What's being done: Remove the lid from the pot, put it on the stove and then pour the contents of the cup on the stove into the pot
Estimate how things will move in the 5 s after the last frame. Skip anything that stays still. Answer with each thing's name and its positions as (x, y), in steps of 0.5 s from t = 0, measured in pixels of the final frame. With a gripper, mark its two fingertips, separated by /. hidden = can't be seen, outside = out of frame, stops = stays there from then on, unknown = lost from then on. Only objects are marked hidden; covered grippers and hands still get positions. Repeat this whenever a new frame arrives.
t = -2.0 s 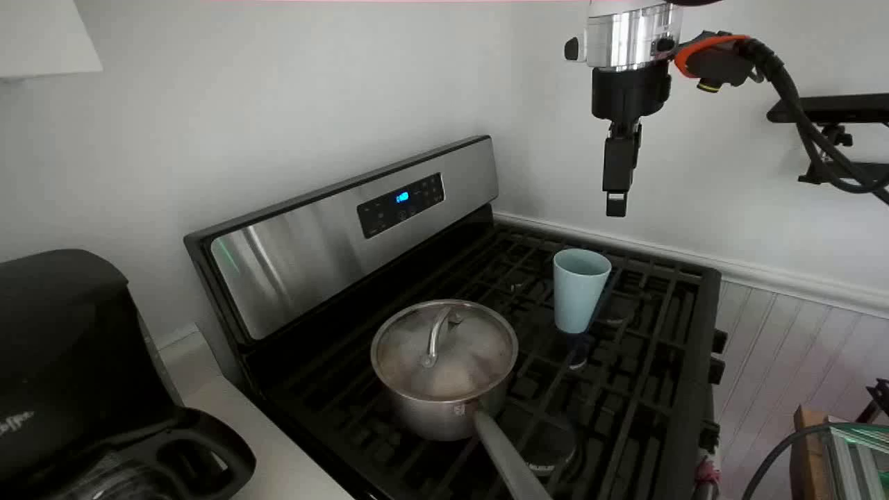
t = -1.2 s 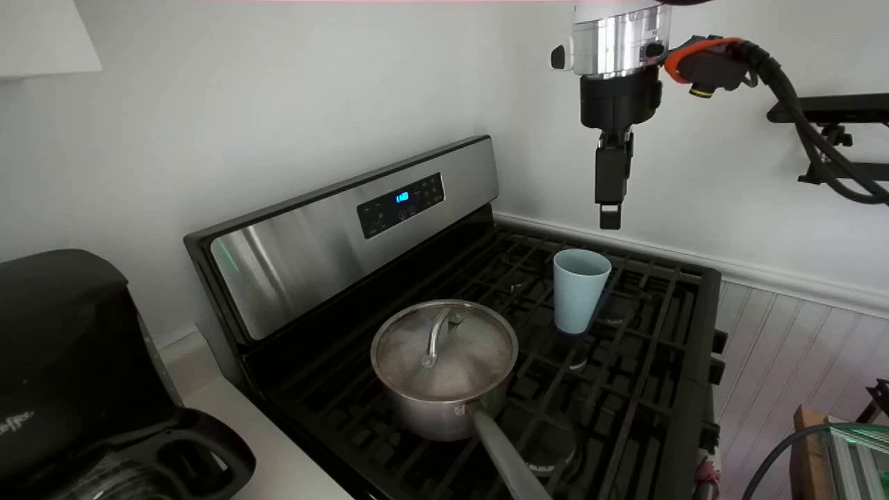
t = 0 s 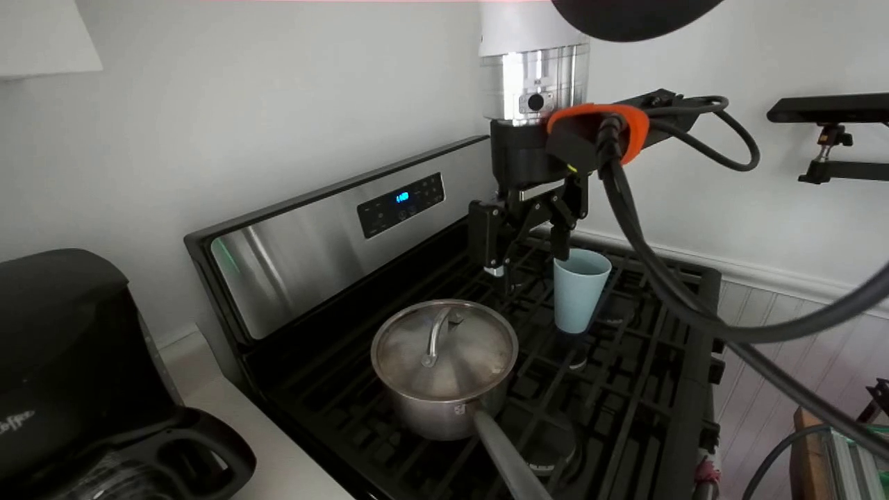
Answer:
steel pot lid: (444, 349) (444, 349) (444, 349) (444, 349) (444, 349) (444, 349) (445, 346) (448, 328) (452, 321) (454, 293) (459, 243)
gripper: (557, 258)/(504, 289) (509, 297)/(442, 312) (486, 321)/(418, 326) (467, 327)/(422, 328) (469, 328)/(418, 329) (449, 331)/(432, 331) (446, 331)/(436, 331) (448, 317)/(438, 317) (454, 301)/(443, 301) (456, 279)/(445, 279) (463, 221)/(453, 219)

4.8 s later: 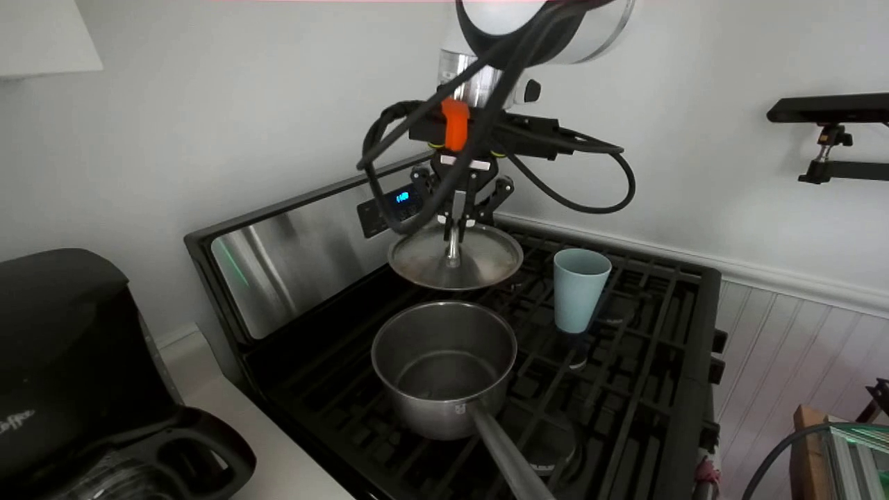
steel pot lid: (456, 256) (463, 224) (468, 231) (473, 240) (477, 251) (478, 270) (478, 285) stops
gripper: (459, 241)/(449, 240) (467, 210)/(459, 208) (470, 214)/(463, 212) (480, 227)/(473, 225) (479, 241)/(473, 239) (483, 262)/(476, 260) (480, 278)/(474, 277) (476, 281)/(469, 279) (475, 281)/(468, 280) (475, 281)/(468, 280) (482, 288)/(462, 283)

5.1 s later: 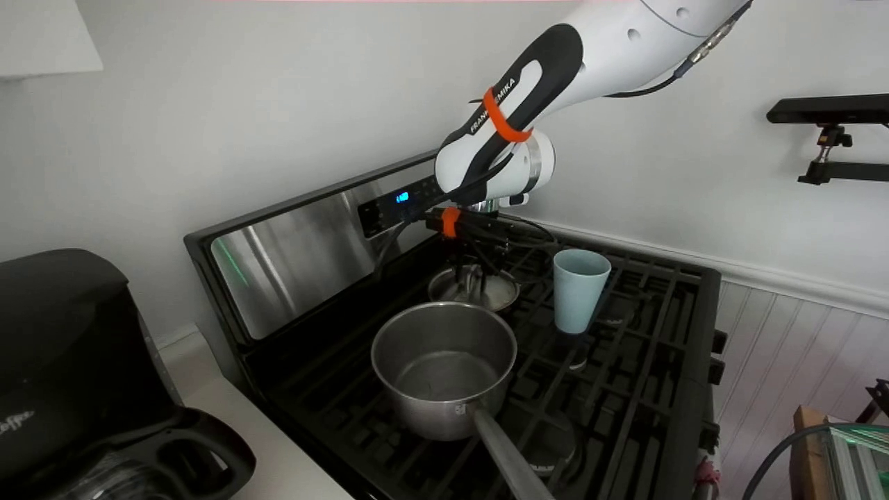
gripper: (483, 288)/(461, 282) (492, 263)/(453, 251) (515, 226)/(473, 219) (541, 226)/(496, 224) (541, 220)/(497, 225) (570, 220)/(528, 231) (582, 220)/(539, 231) (610, 219)/(571, 233) (615, 226)/(582, 241) (601, 244)/(568, 256) (597, 258)/(573, 269)

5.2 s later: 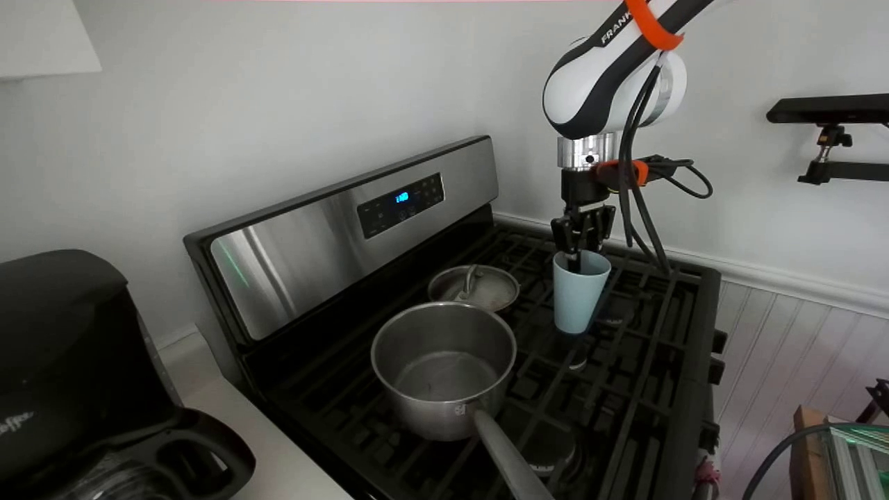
light blue cup: (579, 289) (564, 286) (556, 267) (549, 247) (535, 242) (520, 241) (511, 245) (498, 245) (481, 239) (472, 236) (465, 235)
gripper: (594, 263)/(576, 272) (580, 272)/(578, 273) (568, 255)/(567, 256) (559, 224)/(558, 225) (555, 223)/(553, 224) (532, 222)/(530, 223) (532, 221)/(531, 222) (506, 224)/(505, 226) (490, 215)/(489, 217) (479, 209)/(478, 212) (476, 207)/(476, 210)

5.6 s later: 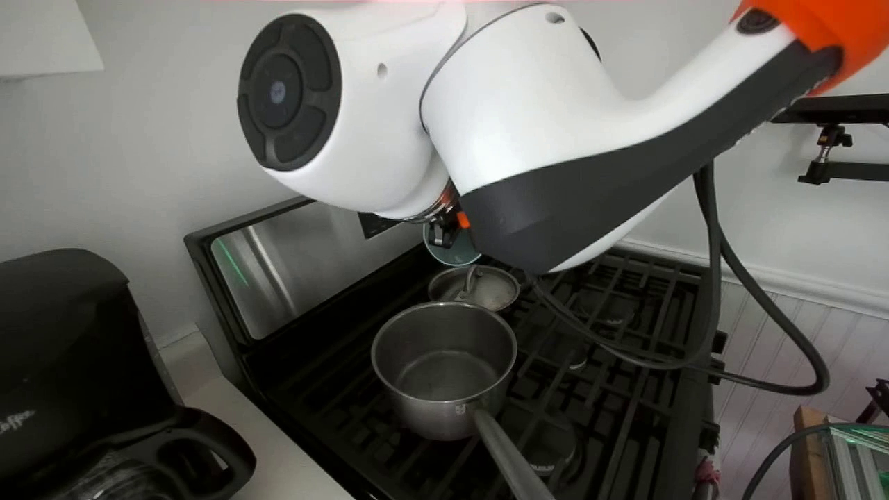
light blue cup: (457, 233) (457, 236) (461, 244) (468, 249) (487, 242) (516, 248) (538, 270) (558, 289) (572, 299) (576, 309) (573, 311)
gripper: (465, 201)/(464, 204) (462, 201)/(462, 204) (469, 218)/(468, 221) (475, 226)/(474, 228) (499, 218)/(498, 220) (522, 223)/(521, 225) (536, 251)/(536, 253) (554, 267)/(555, 269) (567, 277)/(567, 278) (570, 288)/(570, 289) (568, 290)/(568, 291)

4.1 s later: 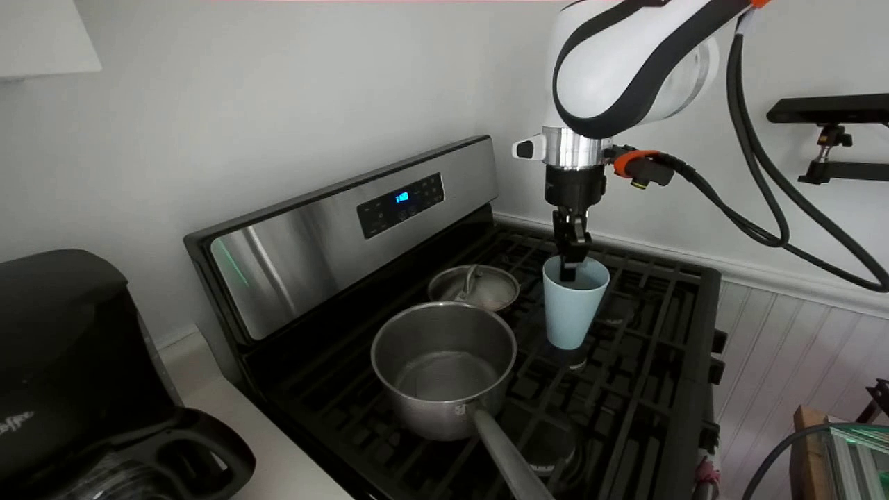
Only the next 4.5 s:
light blue cup: (574, 300) (576, 310) (572, 311) (566, 315) stops
gripper: (567, 278)/(568, 279) (570, 289)/(570, 290) (568, 290)/(568, 291) (562, 295)/(562, 296) (562, 295)/(562, 296) (563, 298)/(566, 307) (558, 284)/(565, 306) (550, 250)/(557, 275) (554, 203)/(564, 225) (597, 152)/(597, 169)

